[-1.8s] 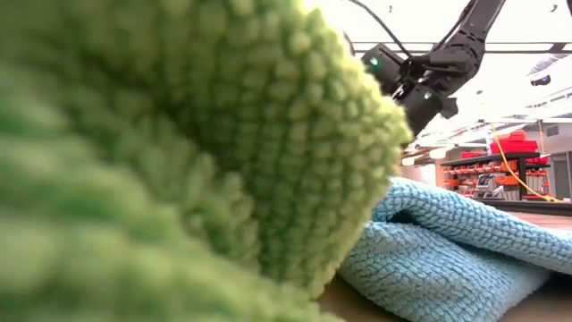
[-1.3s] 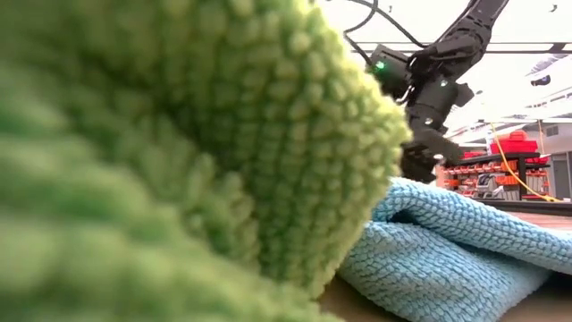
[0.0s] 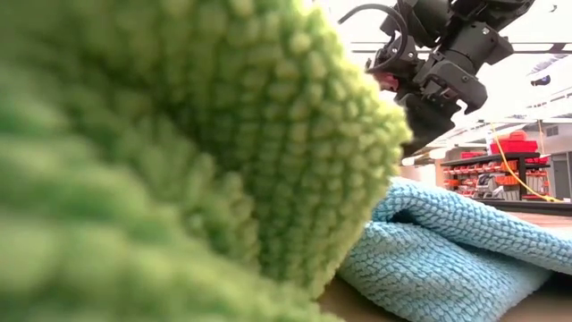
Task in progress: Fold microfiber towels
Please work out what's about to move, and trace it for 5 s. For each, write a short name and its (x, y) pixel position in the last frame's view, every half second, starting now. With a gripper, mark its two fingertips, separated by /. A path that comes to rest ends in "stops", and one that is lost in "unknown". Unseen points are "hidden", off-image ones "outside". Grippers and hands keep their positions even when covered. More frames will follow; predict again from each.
robot's left gripper: (321, 211)/(315, 218) (308, 213)/(307, 214) (307, 182)/(307, 182) (302, 185)/(301, 186) (298, 187)/(298, 187) (299, 187)/(299, 187) (295, 188)/(295, 188) (291, 190)/(291, 190) (289, 192)/(288, 193) (301, 182)/(300, 182) (305, 182)/(305, 182)
robot's right gripper: (386, 165)/(376, 168) (370, 160)/(362, 165) (391, 162)/(379, 162) (388, 196)/(374, 188) (396, 203)/(376, 187) (382, 224)/(361, 194) (375, 217)/(361, 186) (371, 210)/(361, 190) (377, 196)/(372, 189) (391, 171)/(389, 169) (389, 185)/(387, 183)

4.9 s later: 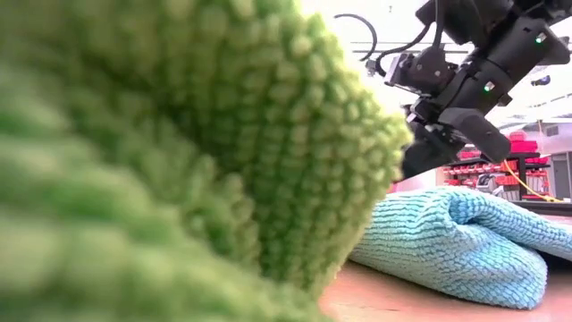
robot's left gripper: (303, 182)/(303, 183) (308, 181)/(308, 182) (307, 196)/(307, 196) (306, 200)/(306, 202) (311, 170)/(310, 175) (319, 190)/(319, 195) (320, 186)/(319, 189) (318, 189)/(316, 193) (312, 182)/(308, 186) (306, 180)/(305, 184) (307, 180)/(305, 183)
robot's right gripper: (387, 182)/(385, 180) (387, 189)/(386, 187) (388, 195)/(386, 193) (390, 202)/(388, 198) (389, 182)/(385, 179) (356, 189)/(355, 185) (368, 204)/(371, 201) (366, 171)/(367, 169) (378, 187)/(369, 180) (368, 186)/(377, 183) (377, 193)/(391, 195)

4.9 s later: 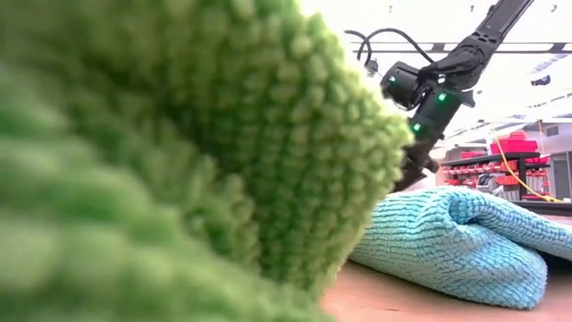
robot's left gripper: (306, 180)/(305, 184) (324, 170)/(323, 173) (316, 175)/(317, 177) (299, 184)/(299, 185) (296, 185)/(296, 186) (299, 169)/(300, 170) (317, 157)/(317, 159) (325, 173)/(325, 178) (310, 180)/(309, 187) stops
robot's right gripper: (377, 193)/(390, 195) (368, 205)/(381, 207) (365, 205)/(373, 206) (367, 206)/(368, 206) (362, 189)/(362, 189) (360, 179)/(360, 179) stops

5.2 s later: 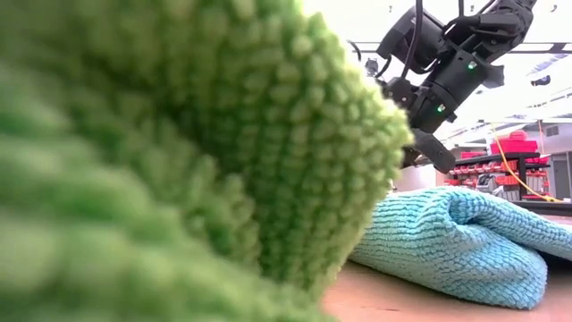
robot's left gripper: (313, 178)/(313, 183) (320, 169)/(320, 169) (314, 163)/(314, 163) (313, 167)/(312, 168) (309, 178)/(308, 178) (299, 182)/(299, 183) (300, 193)/(299, 195) (291, 183)/(288, 185) (292, 172)/(290, 174) (303, 171)/(301, 172) (307, 181)/(298, 189)
robot's right gripper: (359, 179)/(359, 179) (362, 171)/(361, 170) (368, 159)/(367, 159) (374, 166)/(373, 166) (367, 166)/(367, 166) (369, 193)/(368, 193) (378, 196)/(371, 195) (390, 197)/(376, 197) (394, 164)/(380, 168) (384, 170)/(375, 172) (380, 175)/(373, 177)

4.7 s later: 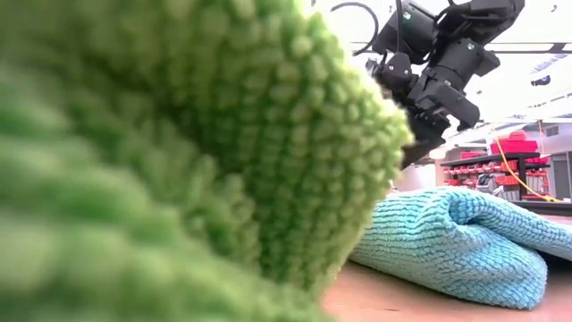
robot's left gripper: (302, 179)/(299, 182) (313, 185)/(304, 195) (309, 187)/(304, 193) (307, 184)/(306, 185) (292, 175)/(292, 175) (291, 181)/(290, 181) (299, 175)/(295, 179) (297, 181)/(286, 195) (301, 185)/(294, 197) (307, 168)/(306, 174) (323, 167)/(322, 171)
robot's right gripper: (383, 177)/(375, 178) (376, 172)/(369, 174) (375, 171)/(368, 173) (375, 171)/(368, 173) (373, 169)/(366, 171) (368, 196)/(361, 197) stops

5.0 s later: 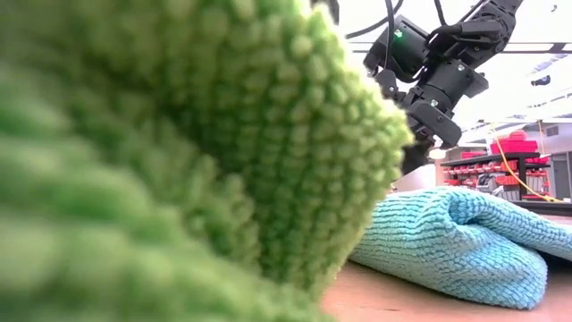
robot's left gripper: (323, 167)/(322, 171) (321, 171)/(320, 175) (323, 178)/(321, 188) (307, 174)/(302, 186) (294, 186)/(290, 192) (300, 194)/(298, 198) (294, 177)/(292, 180) (294, 194)/(293, 197) (315, 186)/(315, 188) (333, 172)/(332, 175) (330, 171)/(329, 178)

